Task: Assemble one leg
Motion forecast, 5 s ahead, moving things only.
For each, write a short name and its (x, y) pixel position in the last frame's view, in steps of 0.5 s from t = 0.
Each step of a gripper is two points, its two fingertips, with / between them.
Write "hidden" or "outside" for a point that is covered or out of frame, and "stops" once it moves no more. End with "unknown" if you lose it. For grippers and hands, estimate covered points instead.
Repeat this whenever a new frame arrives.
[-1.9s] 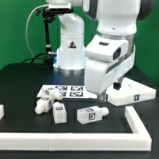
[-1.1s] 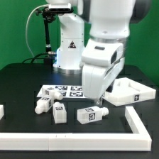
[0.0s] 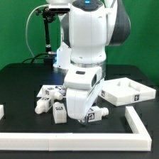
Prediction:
white table leg with tags: (92, 115) (90, 113) (77, 100) (70, 93) (64, 87) (43, 89) (26, 95) (20, 94) (15, 95) (12, 96) (12, 96)
gripper: (85, 122)/(92, 110) (84, 116)/(87, 111) (71, 103)/(70, 98) (70, 99)/(68, 94) (57, 88)/(54, 84) (45, 90)/(41, 85) (22, 99)/(19, 95) (15, 98)/(12, 94) (12, 100)/(9, 95) (10, 99)/(7, 94) (11, 97)/(7, 86)

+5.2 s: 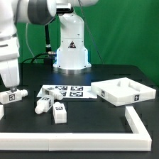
white table leg with tags: (60, 113) (60, 113) (60, 113) (60, 113) (60, 113) (60, 113) (60, 113) (60, 113) (60, 113) (59, 112) (59, 108)
white table leg with tags: (44, 104) (44, 104) (44, 104) (44, 104) (44, 104) (44, 104) (44, 104) (44, 104) (44, 104) (42, 104) (40, 104)
gripper: (13, 89)/(10, 79) (22, 94)/(26, 83) (20, 92)/(27, 81) (24, 90)/(37, 79) (24, 90)/(37, 79) (26, 89)/(43, 80) (48, 91)/(68, 84) (50, 102)/(70, 93) (48, 109)/(70, 101) (46, 118)/(67, 110) (54, 110)/(63, 107)

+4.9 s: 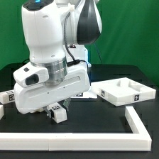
white table leg with tags: (57, 112) (63, 91) (71, 88) (75, 91) (76, 94) stops
white square tabletop: (123, 91) (123, 91) (123, 91) (123, 91) (123, 91) (123, 91) (123, 91) (123, 91) (123, 91) (124, 90) (121, 78)
gripper: (53, 114)/(62, 111) (59, 90)/(69, 89) (64, 92)/(73, 90) (71, 96)/(79, 94) (69, 97)/(82, 94) (79, 86)/(97, 82) (89, 85)/(105, 81) (99, 91)/(115, 86) (100, 96)/(116, 91) (106, 94)/(110, 93) (97, 82)/(99, 82)

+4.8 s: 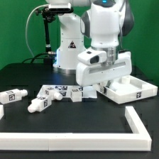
white square tabletop: (125, 89) (115, 63) (114, 64) (114, 63) (108, 78) (104, 90) (98, 102) (97, 117) (100, 122) stops
gripper: (103, 91)/(104, 90) (90, 64)/(91, 64) (89, 66)/(90, 66) (83, 62)/(84, 62) (80, 68)/(82, 68) (71, 89)/(73, 88) (63, 101)/(64, 101) (67, 116)/(69, 116) (68, 123)/(70, 123) (68, 123)/(70, 123) (58, 115)/(80, 115)

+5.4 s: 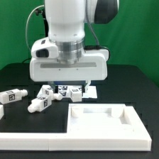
white table leg with tags: (76, 94) (76, 94) (76, 94) (76, 94) (76, 94) (76, 94) (76, 94) (75, 94) (79, 89) (84, 81) (89, 79)
gripper: (58, 93)/(81, 93) (60, 92)/(83, 91) (81, 89)/(102, 88) (76, 89)/(96, 87) (74, 89)/(94, 85) (73, 94)/(92, 91) (67, 94)/(86, 91) (69, 96)/(83, 93) (75, 93)/(83, 92) (81, 74)/(90, 72) (91, 69)/(101, 68)

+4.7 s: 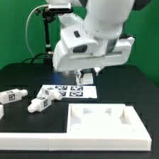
white table leg with tags: (87, 78) (91, 79) (94, 80) (95, 84) (97, 92) (128, 90) (131, 99) (129, 108) (125, 114) (127, 114) (127, 114)
gripper: (82, 76)/(91, 75) (99, 63)/(109, 60) (87, 66)/(98, 64) (84, 68)/(96, 69) (84, 76)/(96, 77) (120, 75)/(132, 75) (121, 83)/(133, 82) (120, 95)/(131, 94) (117, 100)/(128, 99) (119, 100)/(130, 99) (121, 101)/(145, 96)

